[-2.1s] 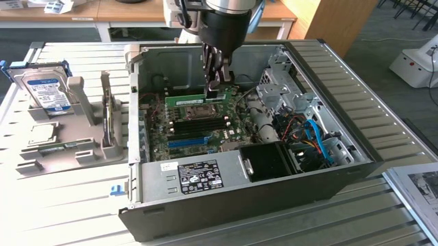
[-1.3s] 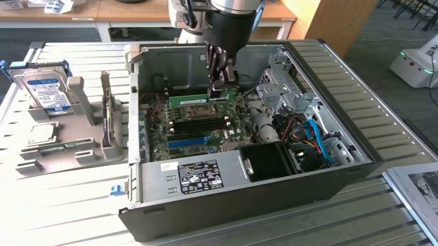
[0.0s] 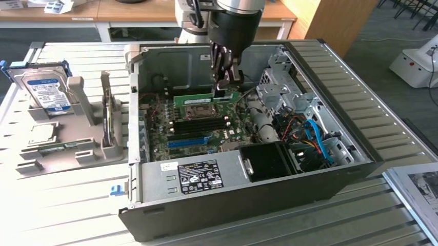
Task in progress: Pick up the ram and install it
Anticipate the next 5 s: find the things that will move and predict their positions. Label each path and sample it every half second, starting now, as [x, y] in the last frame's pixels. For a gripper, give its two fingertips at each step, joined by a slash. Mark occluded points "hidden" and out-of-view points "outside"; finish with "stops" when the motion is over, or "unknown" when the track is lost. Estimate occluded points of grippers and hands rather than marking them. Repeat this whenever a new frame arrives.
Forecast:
green RAM stick: [206, 99] [206, 97] [205, 95] [204, 93] stops
black robot gripper: [220, 97]/[219, 94] [219, 95]/[218, 92] [218, 93]/[217, 90] [217, 91]/[216, 88] stops

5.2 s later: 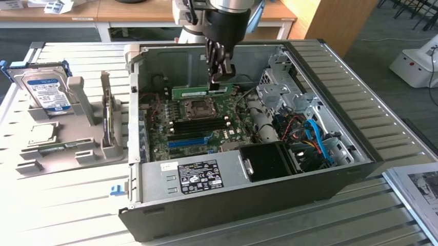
green RAM stick: [203, 92] [202, 95] [201, 98] [201, 101] [201, 104] [201, 106] [201, 109] [201, 111] stops
black robot gripper: [214, 90]/[214, 87] [214, 93]/[213, 90] [213, 96]/[213, 94] [213, 99]/[212, 96] [212, 102]/[212, 99] [212, 105]/[211, 102] [212, 108]/[211, 105] [211, 110]/[211, 107] stops

